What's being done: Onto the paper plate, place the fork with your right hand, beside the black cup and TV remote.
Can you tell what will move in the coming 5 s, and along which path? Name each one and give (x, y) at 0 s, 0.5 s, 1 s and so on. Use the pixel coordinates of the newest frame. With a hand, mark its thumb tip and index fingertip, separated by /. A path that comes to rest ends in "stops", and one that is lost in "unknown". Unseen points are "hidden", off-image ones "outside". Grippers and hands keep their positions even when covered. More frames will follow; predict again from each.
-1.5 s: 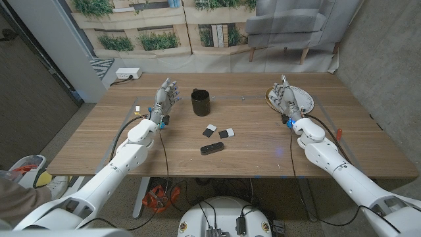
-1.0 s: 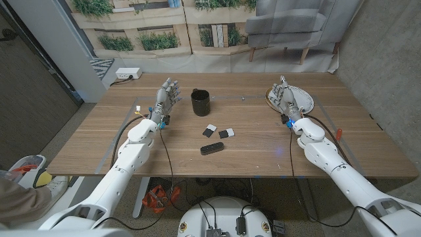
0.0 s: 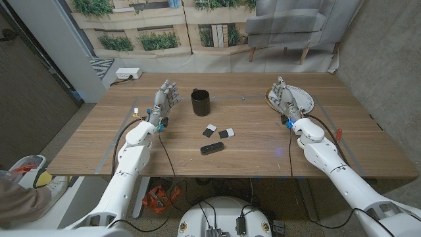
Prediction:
right robot hand: (280, 77)/(273, 84) (278, 77)/(273, 84) (277, 77)/(273, 83) (276, 78)/(274, 83) (275, 77)/(274, 82) (274, 77)/(274, 81) (274, 78)/(276, 80) (274, 77)/(277, 78) (274, 78)/(279, 77) stops

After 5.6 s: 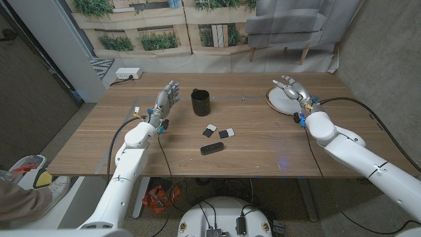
right robot hand: (273, 81)/(282, 76) (272, 82)/(283, 76) (273, 83)/(284, 76) (274, 83)/(285, 76) (275, 84)/(287, 76) (276, 85)/(288, 77) (277, 86)/(289, 77) (278, 87)/(290, 78) (280, 88)/(292, 79) (282, 90)/(293, 81) (284, 92)/(295, 82)

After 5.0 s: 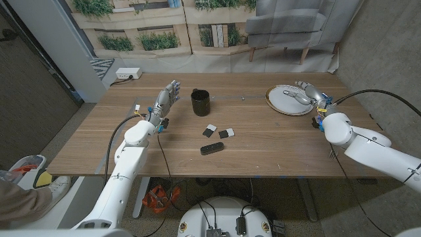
right robot hand: (284, 92)/(295, 82) (287, 95)/(298, 85) (290, 97)/(301, 88) (292, 99)/(303, 89) (294, 101)/(306, 91) (295, 103)/(308, 93) (297, 105)/(310, 95) (299, 107)/(312, 98) (301, 110)/(314, 101) (304, 113)/(316, 104) (306, 116)/(318, 106)

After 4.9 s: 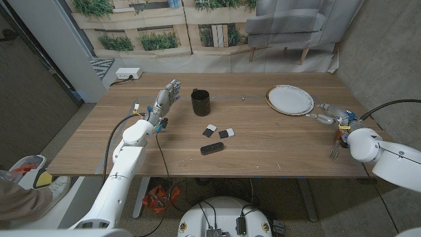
right robot hand: (306, 115)/(317, 105) (307, 118)/(319, 108) (309, 120)/(321, 110) (312, 122)/(325, 112) (315, 123)/(328, 114) (317, 125)/(330, 117) (319, 127)/(333, 120) (321, 128)/(335, 122) (322, 129)/(337, 124) (322, 131)/(339, 126) (324, 132)/(341, 128)

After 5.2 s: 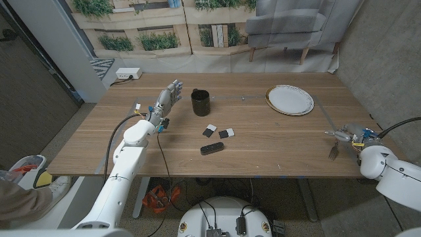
robot's right hand: (333, 131) (334, 132) (335, 133) (337, 132) (334, 133) (333, 133) (334, 134) (335, 136) (336, 137) stops

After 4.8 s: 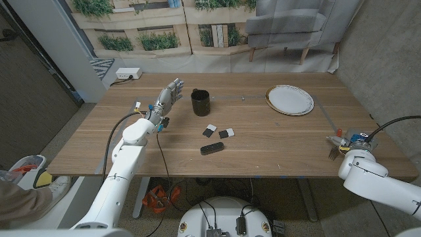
red-handled fork: (336, 144) (336, 144) (336, 144) (336, 144) (336, 144) (336, 144) (336, 142) (336, 140) (336, 139) (337, 136) (337, 132)
right robot hand: (326, 138)/(343, 135) (326, 138)/(343, 136) (326, 140)/(343, 136) (327, 141)/(343, 138) (329, 142)/(342, 139) (331, 142)/(341, 140) (333, 143)/(342, 140) (335, 144)/(342, 140) (335, 143)/(342, 139) (336, 140)/(343, 135) (337, 136)/(343, 131)

